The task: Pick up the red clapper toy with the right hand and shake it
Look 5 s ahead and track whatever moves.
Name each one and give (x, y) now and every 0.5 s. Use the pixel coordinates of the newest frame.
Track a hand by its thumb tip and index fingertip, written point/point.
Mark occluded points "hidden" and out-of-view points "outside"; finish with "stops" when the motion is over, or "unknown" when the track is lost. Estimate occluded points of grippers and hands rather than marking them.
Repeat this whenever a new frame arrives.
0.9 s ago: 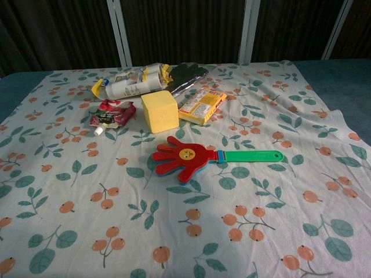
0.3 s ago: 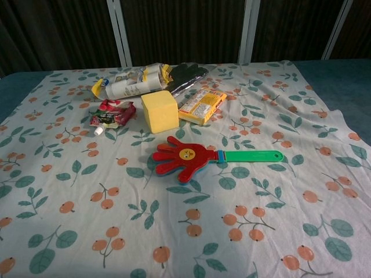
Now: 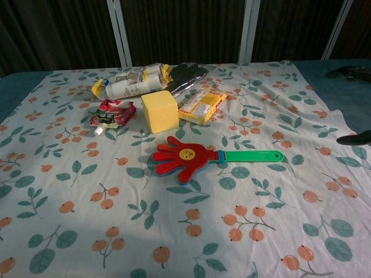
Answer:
red hand-shaped clapper toy with green handle: (212, 158) (212, 158) (212, 158) (212, 158) (213, 158) (214, 158) (212, 156) (210, 151) (202, 141) (197, 74) (245, 10)
right robot hand: (337, 141)/(326, 76) (270, 148)/(261, 121) (247, 163)/(240, 142) (236, 166)/(232, 148) (235, 167)/(232, 151) (234, 167)/(232, 152) (231, 163)/(231, 149) (228, 157)/(229, 144) (220, 149)/(222, 136) (220, 95)/(223, 82) (258, 29)/(263, 16)

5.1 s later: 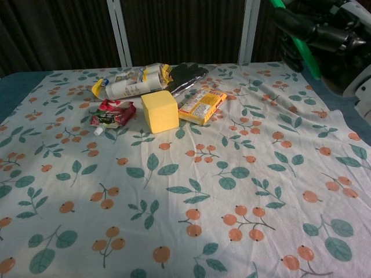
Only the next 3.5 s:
red hand-shaped clapper toy with green handle: (266, 0) (205, 97) (330, 13) (227, 28) (206, 118) (210, 155) (211, 167) (211, 167)
right robot hand: (274, 14)/(280, 2) (227, 110)/(230, 98) outside (248, 52)/(251, 37) (227, 126)/(228, 112) (229, 156)/(229, 141) (244, 153)/(231, 107) outside

